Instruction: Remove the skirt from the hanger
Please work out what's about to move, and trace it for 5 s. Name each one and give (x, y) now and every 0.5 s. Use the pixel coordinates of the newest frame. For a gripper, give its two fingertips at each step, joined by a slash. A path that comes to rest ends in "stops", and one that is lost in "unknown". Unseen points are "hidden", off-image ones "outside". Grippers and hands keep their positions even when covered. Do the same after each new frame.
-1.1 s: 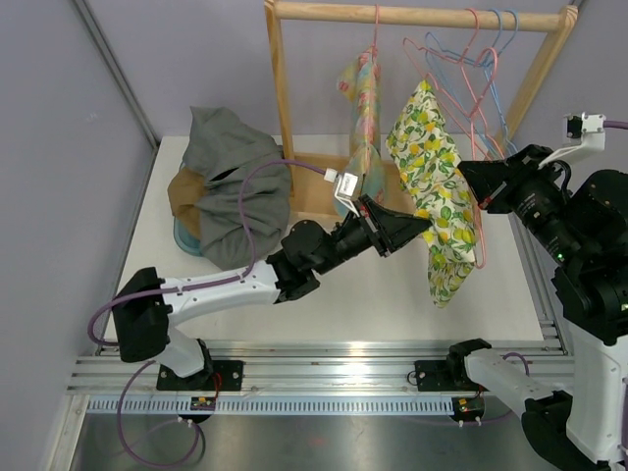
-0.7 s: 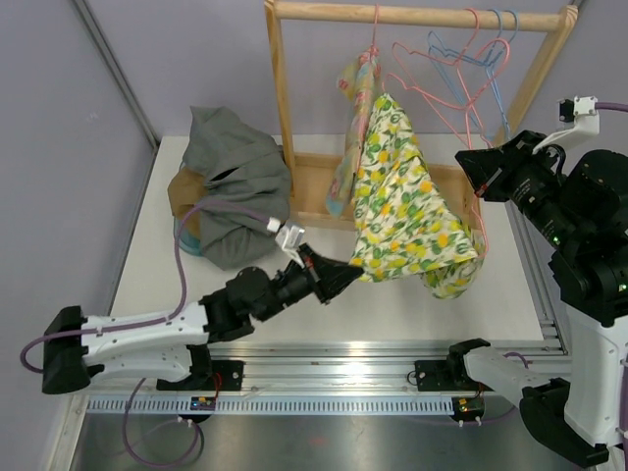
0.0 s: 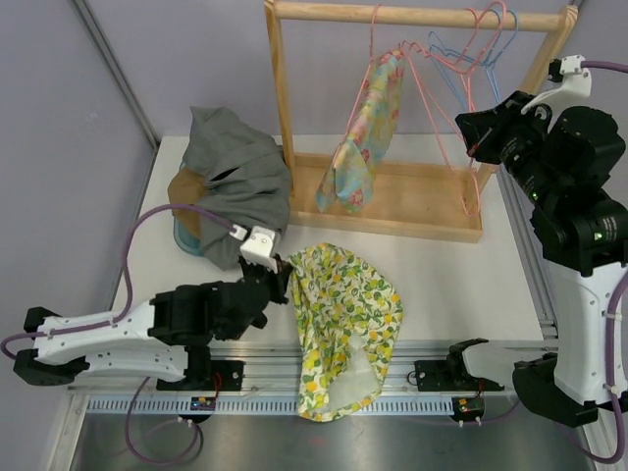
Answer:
lemon-print skirt: (341, 326) (215, 202) (212, 153) (212, 168) stops
pastel floral skirt: (365, 139) (355, 137) (358, 137) (356, 136) (361, 126) (364, 138) (360, 125) (363, 135) (378, 136) (388, 151) (398, 164)
pink wire hanger: (456, 110) (440, 123) (437, 123) (428, 102) (424, 83) (426, 83) (426, 83) (424, 83) (430, 84) (437, 86) (440, 86)
pink wire hanger: (369, 86) (361, 86) (363, 86) (364, 86) (372, 85) (375, 85) (373, 83) (375, 83) (390, 87) (412, 93) (422, 108)
robot's left gripper: (290, 262)/(291, 262) (192, 97)/(192, 97) (205, 84)/(205, 84) (214, 174)/(244, 162) (194, 192)/(229, 183) (186, 210)/(222, 202) (192, 228)/(227, 221) (190, 227)/(226, 221) (189, 225)/(225, 219) (271, 171)/(306, 183) (372, 223)/(391, 245)
robot's right gripper: (463, 117)/(463, 117) (443, 131)/(443, 131) (438, 139)/(438, 139) (431, 105)/(431, 105) (429, 81)/(429, 81) (404, 105)/(441, 113) (400, 91)/(436, 96) (367, 86)/(397, 89) (377, 92)/(378, 92) (399, 102)/(399, 102) (412, 123)/(412, 123)

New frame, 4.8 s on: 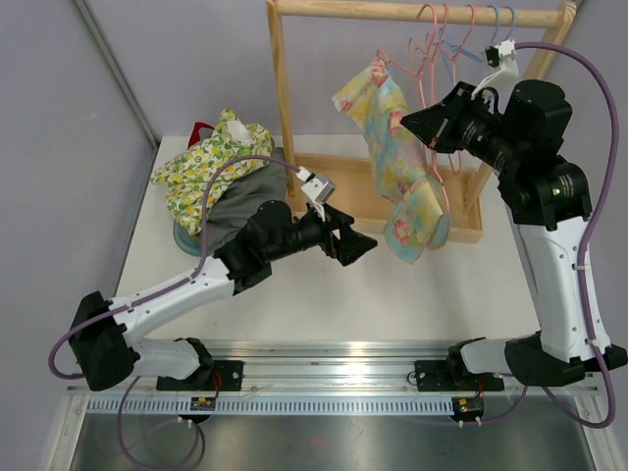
pastel floral skirt: (398, 162) (397, 167) (397, 175) (379, 250) (310, 245) (240, 191) (227, 203) (222, 215) (210, 218) (200, 228) (196, 234)
pink wire hanger: (420, 106) (428, 113) (425, 122) (426, 102) (413, 87) (398, 80) (391, 80) stops
robot's left gripper: (355, 220)/(376, 240) (393, 223)/(396, 228) (390, 242)/(390, 242) (340, 311)/(340, 311) (286, 175)/(286, 175) (211, 49)/(211, 49) (214, 166)/(227, 163) (169, 128)/(208, 118) (181, 243)/(216, 236) (186, 250)/(220, 244) (195, 253)/(228, 247)
robot's right gripper: (406, 120)/(406, 120) (415, 130)/(415, 131) (413, 134)/(413, 134) (419, 91)/(419, 91) (403, 99)/(403, 99) (386, 80)/(387, 80) (381, 88)/(381, 88) (378, 94)/(409, 105) (415, 196)/(443, 197) (417, 229)/(447, 230) (428, 245)/(463, 248)

